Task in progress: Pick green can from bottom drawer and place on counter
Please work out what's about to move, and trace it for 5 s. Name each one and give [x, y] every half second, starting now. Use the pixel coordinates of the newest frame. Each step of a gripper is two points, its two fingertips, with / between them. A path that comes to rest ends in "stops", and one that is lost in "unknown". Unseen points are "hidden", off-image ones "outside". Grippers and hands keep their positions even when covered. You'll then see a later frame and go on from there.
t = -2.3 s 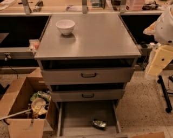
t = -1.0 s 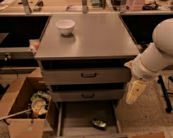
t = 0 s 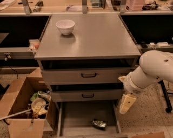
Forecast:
gripper: [121, 112]/[118, 78] [120, 114]/[118, 80] [117, 120]/[115, 87] [114, 125]/[114, 95] [111, 129]/[112, 101] [109, 132]/[111, 106] [108, 132]/[110, 106] [106, 131]/[108, 108] [103, 132]/[107, 111] [101, 131]/[104, 112] [99, 132]/[102, 113]

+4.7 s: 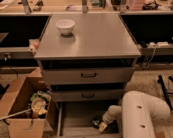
green can: [99, 124] [99, 124] [99, 122] [99, 119] [99, 116] [102, 116] [99, 115] [97, 110] [95, 104] [96, 96] [102, 84]
gripper: [100, 131]/[104, 113] [99, 130]/[102, 114] [99, 127]/[100, 118] [99, 124]/[100, 114] [99, 121]/[100, 111] [102, 122]/[102, 111] [100, 122]/[99, 110] [98, 116]/[96, 103] [96, 110]/[94, 97] [97, 103]/[94, 89] [103, 92]/[101, 77]

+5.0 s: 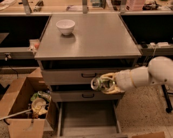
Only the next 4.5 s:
green can: [102, 84] [112, 66] [116, 58] [116, 54] [114, 43] [110, 37] [106, 32] [102, 33] [102, 32] [102, 37]
gripper: [103, 92]/[101, 77] [112, 75]/[111, 59] [115, 67]/[115, 51] [114, 62]/[116, 47] [113, 52]/[116, 36] [109, 45]/[112, 33] [105, 39]/[108, 29] [101, 39]/[104, 29] [101, 37]/[104, 28] [100, 40]/[103, 29]

